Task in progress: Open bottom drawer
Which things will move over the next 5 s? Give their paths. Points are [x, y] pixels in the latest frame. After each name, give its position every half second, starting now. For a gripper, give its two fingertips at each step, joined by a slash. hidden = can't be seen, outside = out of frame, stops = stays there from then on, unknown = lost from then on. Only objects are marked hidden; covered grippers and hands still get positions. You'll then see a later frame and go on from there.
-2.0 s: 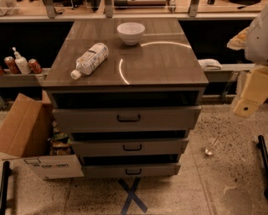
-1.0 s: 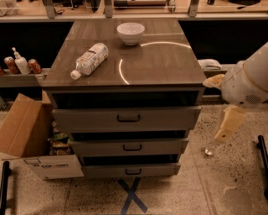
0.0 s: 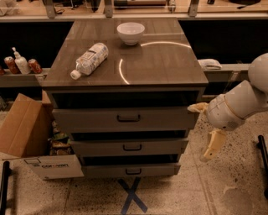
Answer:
robot gripper with yellow fingers: [188, 109]/[204, 160] [179, 123]/[195, 170] [168, 143]/[183, 186] [166, 145]/[181, 187] [164, 151]/[179, 191] [160, 159]/[175, 196] [158, 163]/[171, 198] [158, 162]/[170, 197] [157, 161]/[167, 195] [155, 160]/[164, 193] [152, 158]/[160, 190]

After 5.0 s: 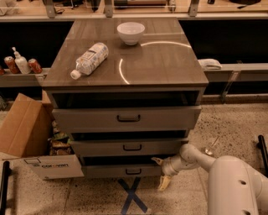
grey drawer with black handle: [131, 167] [131, 167] [131, 167] [131, 167] [131, 168] [131, 171] [131, 173] [131, 173] [131, 173] [131, 174] [131, 176]
robot gripper with yellow fingers: [152, 158]/[160, 190] [150, 159]/[158, 191] [149, 161]/[156, 193] [148, 162]/[152, 191] [147, 164]/[147, 184] [146, 169]/[148, 183] [145, 164]/[152, 195] [146, 163]/[152, 196] [146, 168]/[153, 199] [146, 174]/[152, 198] [146, 181]/[149, 191]

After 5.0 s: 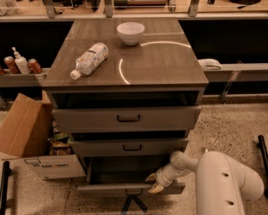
grey drawer with black handle: [131, 176] [131, 179] [131, 181] [131, 185] stops
robot gripper with yellow fingers: [146, 181]/[149, 191] [147, 185]/[149, 194] [147, 191]/[149, 199] [147, 198]/[149, 206] [147, 201]/[149, 208] [147, 199]/[149, 210] [146, 192]/[153, 213] [154, 181]/[163, 213] [166, 175]/[171, 212] [178, 169]/[179, 210] [182, 167]/[183, 210]

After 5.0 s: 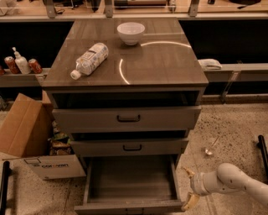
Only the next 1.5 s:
robot gripper with yellow fingers: [182, 167]/[183, 210] [186, 159]/[187, 201] [196, 144]/[196, 185] [203, 134]/[202, 176]

